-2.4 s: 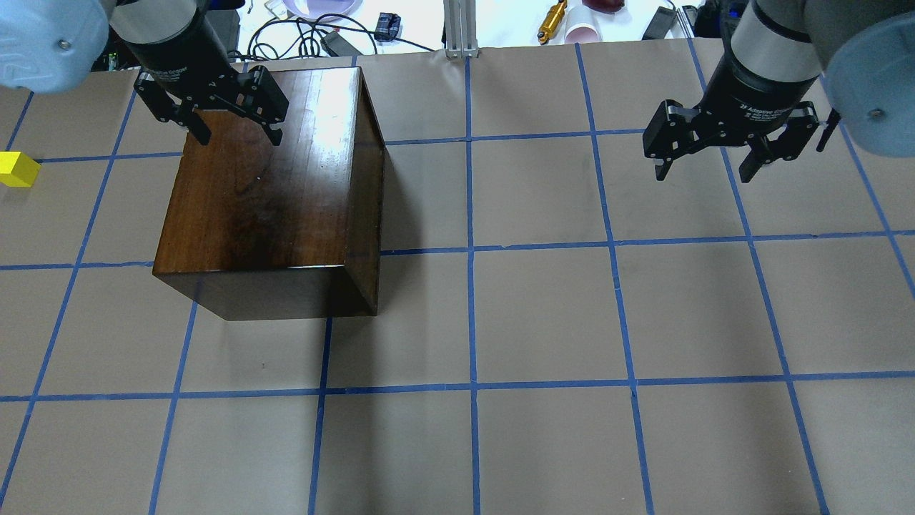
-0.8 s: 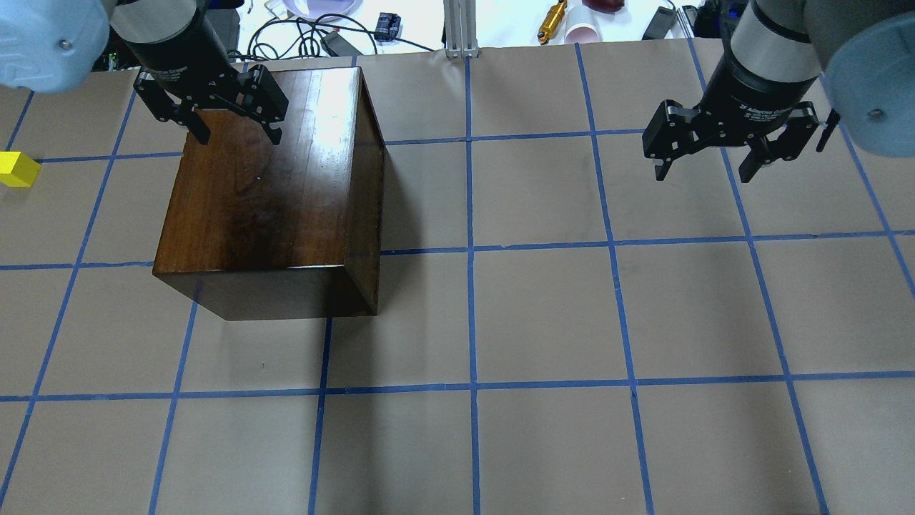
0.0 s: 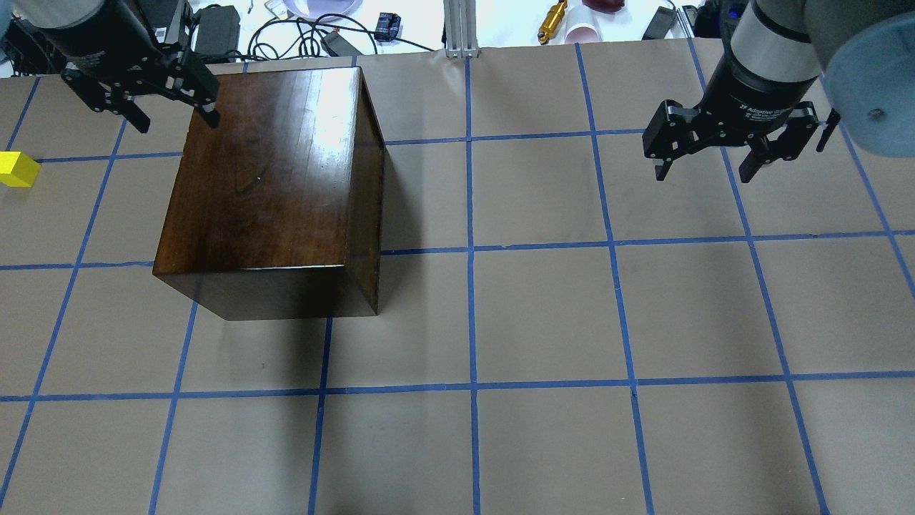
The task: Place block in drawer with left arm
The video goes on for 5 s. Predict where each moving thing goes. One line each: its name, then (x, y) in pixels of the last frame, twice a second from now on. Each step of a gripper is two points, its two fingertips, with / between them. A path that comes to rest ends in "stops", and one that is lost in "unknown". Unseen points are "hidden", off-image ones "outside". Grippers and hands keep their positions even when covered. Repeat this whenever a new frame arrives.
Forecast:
wooden drawer: hidden hidden hidden hidden hidden hidden hidden (247, 187) (239, 187) (233, 189) (227, 189)
left gripper: (144, 130)/(214, 124) (137, 146)/(197, 138) (129, 162)/(180, 152) (122, 178)/(162, 165) (138, 191)/(176, 176) (147, 194)/(178, 176) (153, 197)/(179, 176) (150, 197)/(177, 178) (139, 196)/(169, 182) (131, 194)/(166, 180) (125, 190)/(161, 180)

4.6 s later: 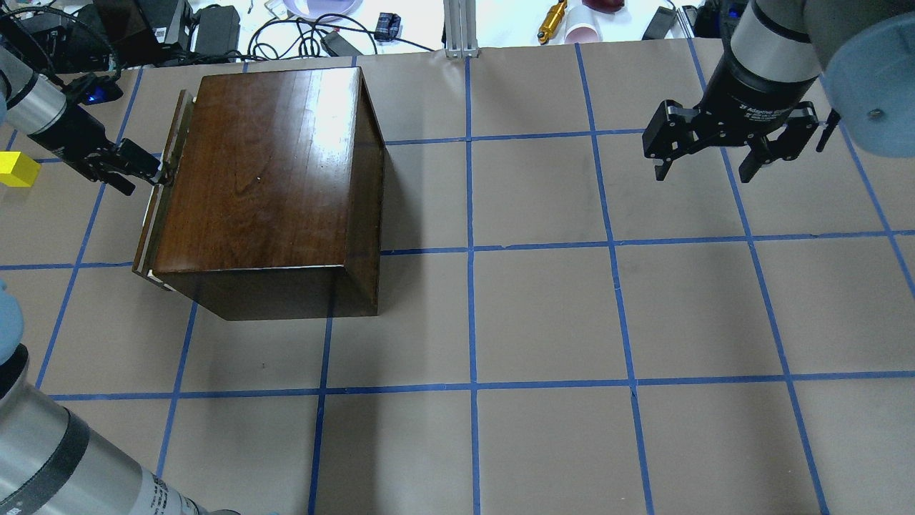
wooden drawer: (232, 189) (226, 189) (221, 190) (216, 190) (206, 190) (197, 191) (187, 192) (177, 193) stops
left gripper: (130, 193)/(166, 180) (124, 190)/(161, 180) (118, 187)/(156, 179) (112, 183)/(150, 179) (100, 180)/(140, 180) (90, 177)/(131, 181) (81, 177)/(121, 183) (65, 174)/(109, 182) (29, 161)/(72, 168) outside outside

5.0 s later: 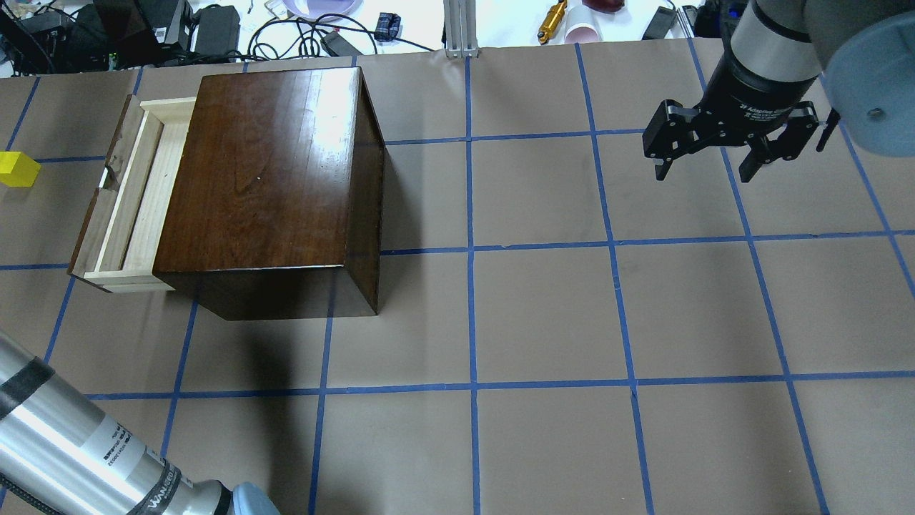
yellow block: (17, 169) (17, 169) (17, 169) (11, 164) hidden hidden hidden (123, 132) (142, 152) (161, 172) (170, 179)
left gripper: outside (3, 166)/(26, 164) (7, 169)/(33, 168) (3, 165)/(26, 165) outside outside outside (95, 124)/(144, 127) (112, 144)/(158, 141) (129, 163)/(173, 155) (121, 152)/(176, 144)

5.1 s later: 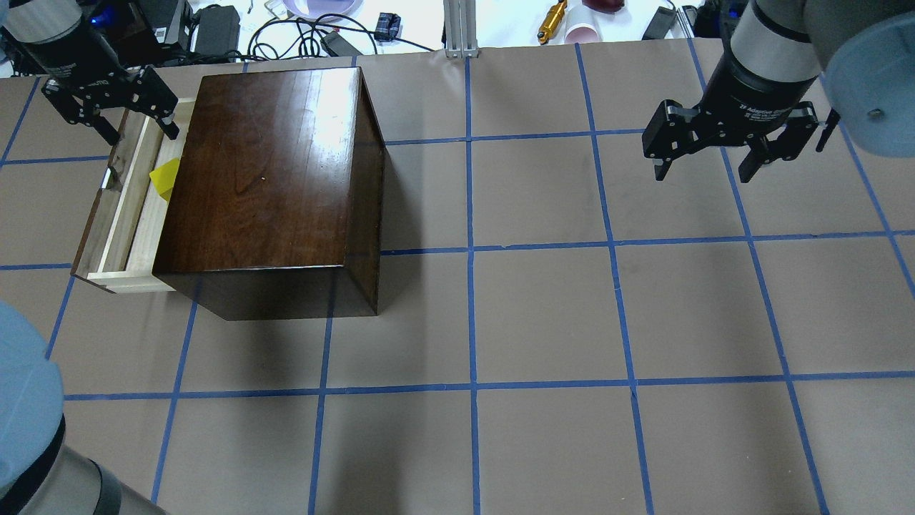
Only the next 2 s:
left gripper: (114, 143)/(174, 136) (105, 121)/(174, 117) (156, 118)/(229, 112) (207, 138)/(280, 134) (232, 159)/(305, 156)

